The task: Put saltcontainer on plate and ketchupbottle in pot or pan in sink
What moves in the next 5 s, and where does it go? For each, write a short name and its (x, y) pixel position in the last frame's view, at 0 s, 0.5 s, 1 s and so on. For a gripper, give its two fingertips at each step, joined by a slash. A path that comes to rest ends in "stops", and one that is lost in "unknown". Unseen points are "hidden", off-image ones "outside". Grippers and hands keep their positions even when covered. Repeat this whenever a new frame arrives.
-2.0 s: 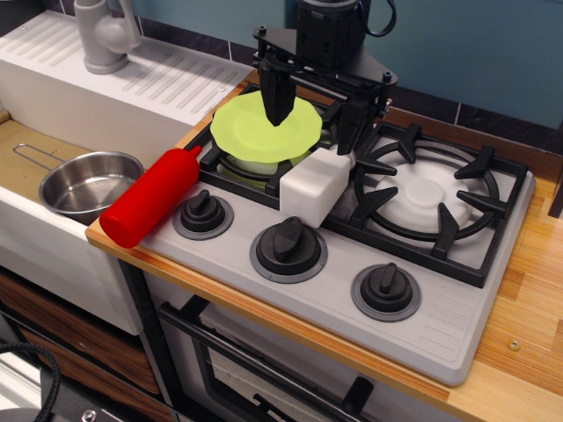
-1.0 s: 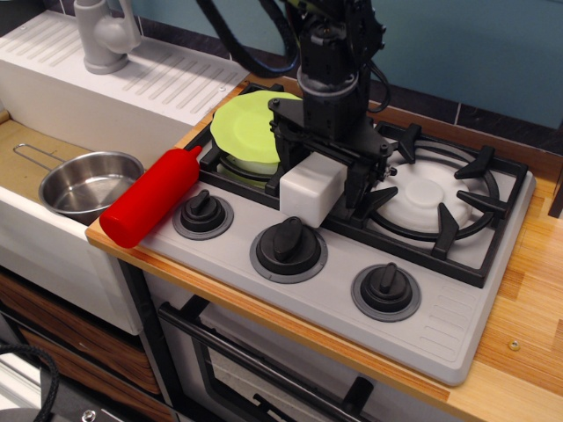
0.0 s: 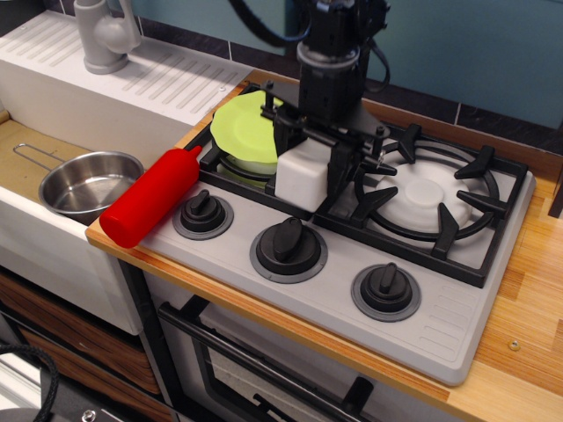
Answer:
white salt shaker: (311, 170) (305, 131) (282, 102) (272, 101) (276, 108) (281, 115) stops
black robot gripper: (287, 171)/(333, 196) (282, 133)/(328, 157) (260, 105)/(304, 126) (247, 101)/(291, 123) (247, 103)/(292, 127) (246, 105)/(294, 132) (232, 97)/(282, 124) (231, 81)/(281, 108) (226, 86)/(274, 115) (167, 91)/(213, 124) (114, 113)/(161, 143)

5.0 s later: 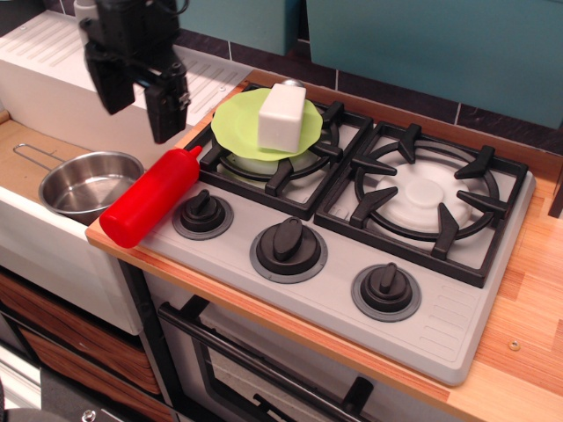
red ketchup bottle: (151, 196) (151, 196) (151, 196) (146, 196) (136, 196) (118, 156) (116, 122) (113, 126) (110, 130) (106, 135) (99, 152)
black robot gripper: (114, 113)/(161, 143) (120, 144)/(169, 171) (126, 168)/(176, 195) (128, 181)/(173, 206) (128, 192)/(165, 215) (111, 155)/(149, 177) (108, 124)/(142, 145) (107, 127)/(137, 148) (106, 130)/(133, 151) (103, 133)/(127, 155) (100, 142)/(123, 163)

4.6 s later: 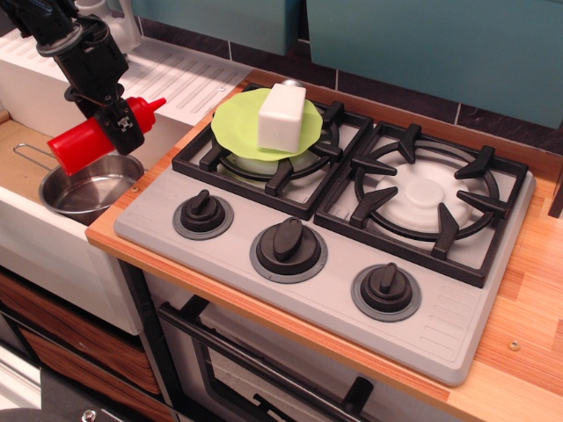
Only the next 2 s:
red ketchup bottle: (103, 135) (99, 156) (94, 176) (96, 170) (96, 170)
black robot gripper: (101, 134)/(125, 156) (99, 144)/(123, 164) (98, 154)/(121, 173) (77, 126)/(107, 148) (69, 80)/(102, 103)

